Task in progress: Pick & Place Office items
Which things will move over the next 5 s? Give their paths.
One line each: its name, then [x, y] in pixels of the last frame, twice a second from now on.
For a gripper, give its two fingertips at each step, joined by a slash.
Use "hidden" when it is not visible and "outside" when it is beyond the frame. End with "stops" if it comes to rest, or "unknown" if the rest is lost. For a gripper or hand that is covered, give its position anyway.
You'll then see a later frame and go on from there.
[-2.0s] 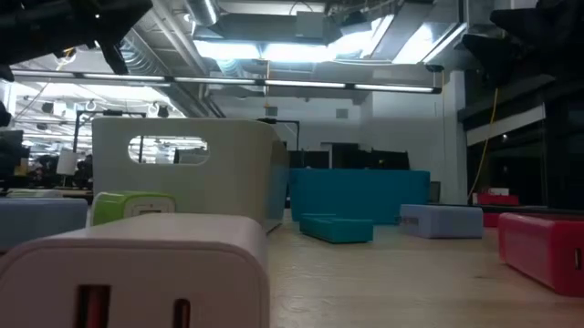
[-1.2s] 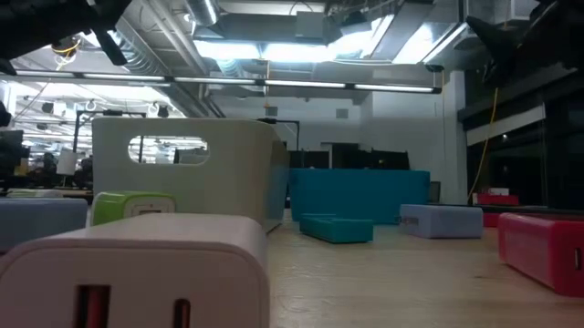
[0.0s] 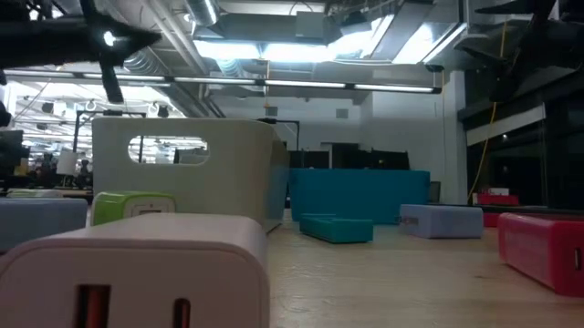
small red block: hidden hidden hidden hidden hidden hidden hidden hidden [265, 105] [241, 86] hidden
left gripper: [163, 36]/[160, 34] [162, 52]/[165, 49] [161, 69]/[171, 65] [190, 111]/[204, 107] [220, 155]/[237, 150] [227, 178]/[245, 174] [235, 200]/[253, 198] [244, 183]/[261, 180] [250, 108]/[266, 102] [228, 85]/[251, 76] [206, 170]/[229, 166]
right gripper: [455, 46]/[470, 11] [448, 31]/[465, 6] [441, 15]/[460, 1] outside outside outside outside outside outside outside outside

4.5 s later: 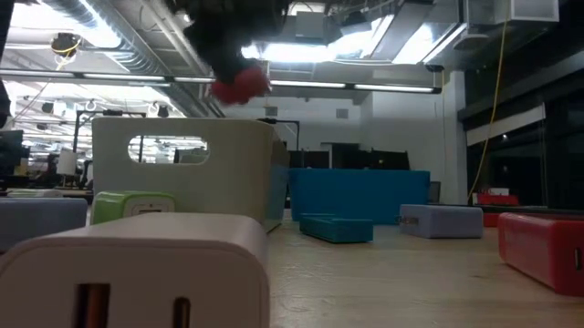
left gripper: [228, 85]/[251, 76] [206, 170]/[229, 166] [232, 128]/[252, 122] [205, 150]/[230, 146] [178, 173]/[208, 169] [183, 193]/[213, 190] [188, 210]/[217, 208] [195, 215]/[220, 213] [203, 209]/[223, 206] [210, 163]/[238, 157] [210, 100]/[260, 86]

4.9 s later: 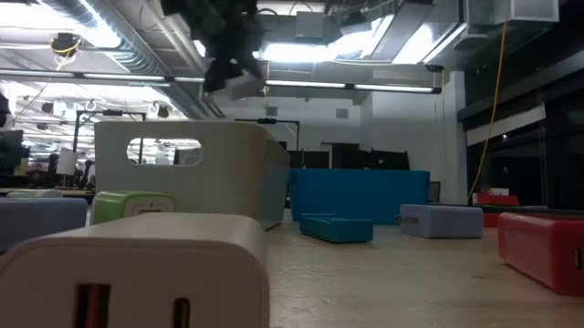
white plastic basket: [193, 177] [210, 173] [227, 168] [235, 173] [232, 184] stops
left gripper: [209, 93]/[261, 78] [216, 127]/[257, 117] [223, 162]/[254, 155] [227, 182]/[249, 178] [219, 142]/[239, 134] [162, 66]/[199, 48] [20, 77]/[0, 64] outside outside outside outside

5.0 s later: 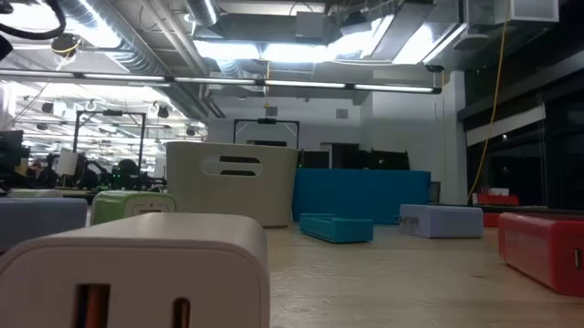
grey charger: hidden hidden hidden hidden hidden hidden [248, 73] [242, 143] hidden hidden hidden
left gripper: outside outside outside outside outside outside [245, 93]/[257, 84] [229, 159]/[244, 152] [225, 169]/[248, 164] [257, 83]/[272, 82] [299, 70]/[306, 66]

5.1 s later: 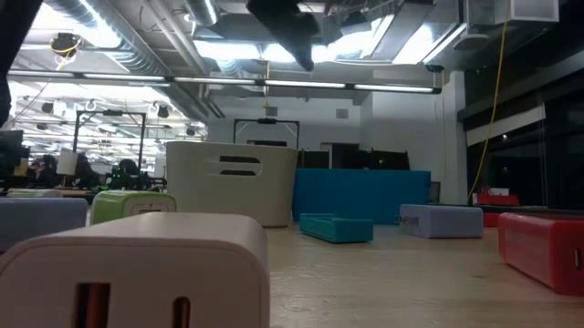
small teal box: [336, 229] [336, 229] [336, 229] [336, 229] [344, 218] [348, 216] hidden hidden hidden hidden [257, 61]
left gripper: [308, 71]/[314, 67] [308, 139]/[332, 142] [306, 184]/[339, 183] [311, 217]/[346, 216] [308, 239]/[343, 231] [335, 238]/[347, 232] outside outside outside outside [266, 78]/[278, 69]

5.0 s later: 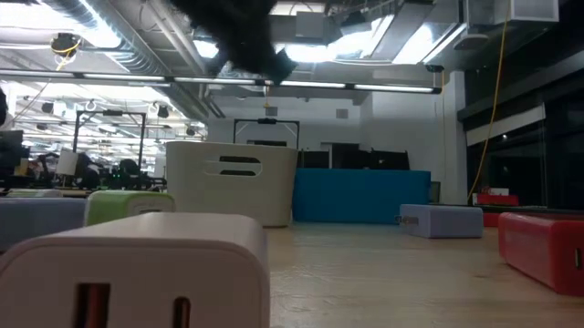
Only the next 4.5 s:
small teal box: [257, 61] [217, 143] [223, 176] hidden hidden hidden hidden hidden hidden hidden
left gripper: [266, 78]/[278, 69] [220, 159]/[234, 151] [214, 187]/[235, 180] [256, 115]/[276, 90] [271, 28]/[278, 0] [268, 31]/[279, 4] [265, 35]/[279, 8] [261, 39]/[275, 12] stops
right gripper: outside outside outside outside [421, 83]/[433, 88] [427, 137]/[435, 140] [434, 171]/[440, 174] [442, 176]/[449, 180] [455, 197]/[464, 205] [451, 207]/[457, 212]

